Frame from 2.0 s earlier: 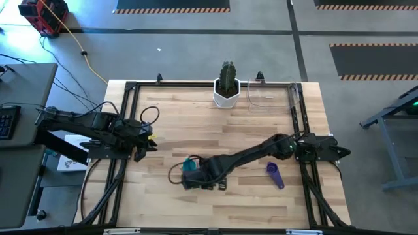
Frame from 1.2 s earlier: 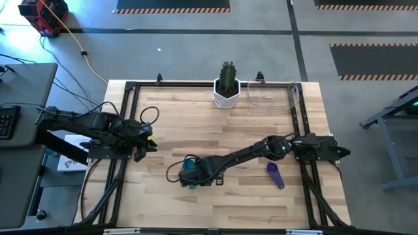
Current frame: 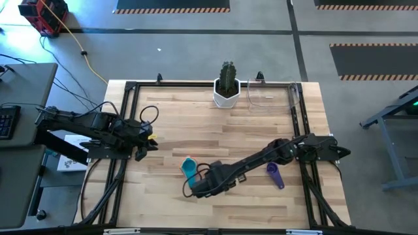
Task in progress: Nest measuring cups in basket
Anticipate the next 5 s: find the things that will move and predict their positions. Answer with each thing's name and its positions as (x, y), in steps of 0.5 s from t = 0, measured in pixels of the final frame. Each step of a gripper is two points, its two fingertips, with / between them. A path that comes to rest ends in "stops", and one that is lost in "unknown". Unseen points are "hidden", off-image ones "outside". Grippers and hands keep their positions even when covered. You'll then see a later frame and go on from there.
purple measuring cup: (275, 175) (275, 175) (275, 175) (275, 175) (275, 175) (275, 175) (274, 177) (272, 180) (266, 178) (262, 178) (259, 178)
robot's left gripper: (158, 145)/(158, 149) (158, 145)/(158, 149) (161, 144)/(161, 147) (162, 141)/(162, 145) (162, 139)/(162, 143) (162, 139)/(162, 143) (162, 141)/(163, 145) (165, 147)/(166, 150) (167, 157)/(167, 160) (174, 162)/(175, 165) (179, 165)/(180, 169)
robot's right gripper: (225, 185)/(228, 184) (220, 173)/(223, 171) (252, 164)/(255, 163) (267, 167)/(271, 165) (263, 171)/(270, 169) (264, 172)/(271, 170) (267, 172)/(270, 171) (267, 172)/(268, 172) (261, 169)/(261, 169) (256, 168)/(256, 168) (255, 168)/(255, 168)

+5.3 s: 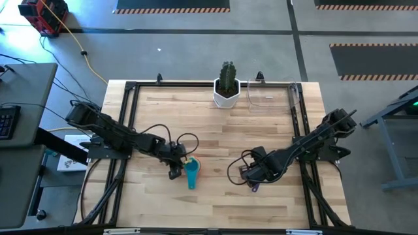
teal measuring cup: (192, 172) (203, 174) (213, 176) stops
purple measuring cup: (259, 178) (259, 178) (259, 178) (249, 176) (238, 173) (230, 175) (223, 177) (217, 178) stops
coral measuring cup: (193, 172) (204, 174) (214, 176) stops
lime green measuring cup: (192, 172) (203, 174) (213, 176) stops
robot's left gripper: (182, 165)/(183, 168) (195, 165)/(195, 169) (204, 171)/(205, 175) (201, 170)/(201, 174) (193, 158)/(193, 162) (184, 144)/(184, 148) (179, 139)/(179, 143) (179, 139)/(179, 144) (179, 139)/(179, 144) (176, 142)/(176, 146) (172, 144)/(172, 148)
robot's right gripper: (254, 168)/(254, 168) (254, 169)/(254, 169) (254, 169)/(254, 169) (249, 171)/(249, 171) (237, 164)/(237, 164) (219, 161)/(219, 161) (213, 169)/(213, 169) (213, 170)/(213, 170) (211, 170)/(213, 170) (207, 170)/(211, 170) (197, 155)/(200, 154)

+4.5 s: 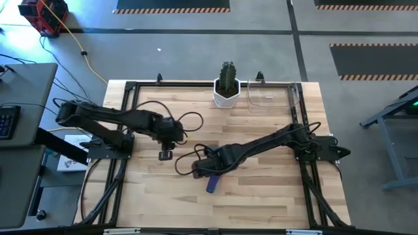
robot's left gripper: (176, 142)/(176, 146) (172, 144)/(172, 148) (165, 137)/(164, 141) (160, 132)/(160, 136) (164, 132)/(164, 136) (165, 141)/(164, 145) stops
robot's right gripper: (207, 170)/(211, 170) (197, 155)/(200, 154) (195, 153)/(199, 152) (195, 154)/(199, 154) (195, 156)/(199, 155) (196, 159)/(199, 158) (192, 161)/(196, 160) (194, 158)/(197, 158) (201, 165)/(205, 165) (198, 155)/(201, 154) (196, 162)/(199, 161)

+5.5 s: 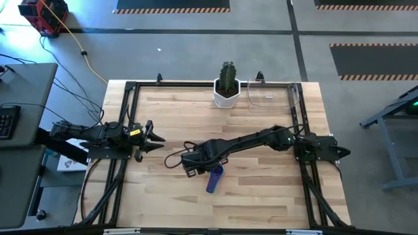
teal measuring cup: (215, 177) (216, 177) (220, 178) (223, 177) (223, 177) (223, 177) (223, 177) (223, 177) (223, 177) hidden hidden
purple measuring cup: (215, 178) (215, 178) (221, 180) (227, 180) (227, 180) (227, 179) (227, 179) (226, 178) (225, 178) hidden hidden
robot's right gripper: (202, 169)/(206, 168) (207, 171)/(210, 169) (212, 174)/(216, 172) (218, 177)/(221, 175) (219, 177)/(223, 176) (230, 189)/(234, 189) (238, 189)/(242, 190) (230, 188)/(234, 188) (224, 184)/(227, 184) (219, 187)/(223, 187) (204, 170)/(208, 168)

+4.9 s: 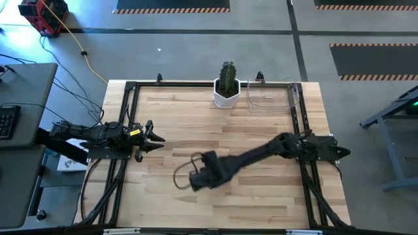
purple measuring cup: hidden hidden (221, 178) (228, 180) (230, 180) stops
robot's right gripper: (207, 172)/(211, 171) (206, 173)/(209, 172) (211, 175)/(215, 173) (219, 180)/(222, 179) (220, 184)/(223, 182) (219, 186)/(223, 185) (226, 195)/(238, 193) (224, 193)/(242, 191) (223, 186)/(241, 184) (222, 186)/(238, 185) (224, 186)/(236, 186)

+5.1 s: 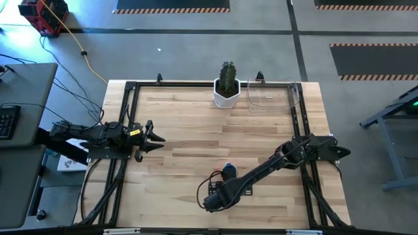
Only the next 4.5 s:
teal measuring cup: (231, 178) (231, 178) (229, 176) (227, 170) (225, 166) hidden (231, 144) (245, 136) (265, 124) (268, 105)
purple measuring cup: (231, 180) (231, 180) hidden hidden hidden hidden hidden hidden (266, 125) hidden
coral measuring cup: (228, 178) (228, 178) (227, 176) (225, 171) (223, 166) hidden (230, 145) (243, 137) (263, 125) (265, 106)
lime green measuring cup: (230, 178) (230, 178) (229, 176) (226, 170) (224, 166) hidden (230, 144) (244, 136) (265, 124) (267, 105)
robot's right gripper: (224, 186)/(235, 186) (226, 186)/(233, 186) (226, 184)/(231, 185) (223, 179)/(229, 180) (221, 172)/(226, 172) (225, 162)/(230, 161) (230, 153)/(235, 152) (244, 148)/(249, 147) (263, 135)/(269, 134) (267, 116)/(272, 115)

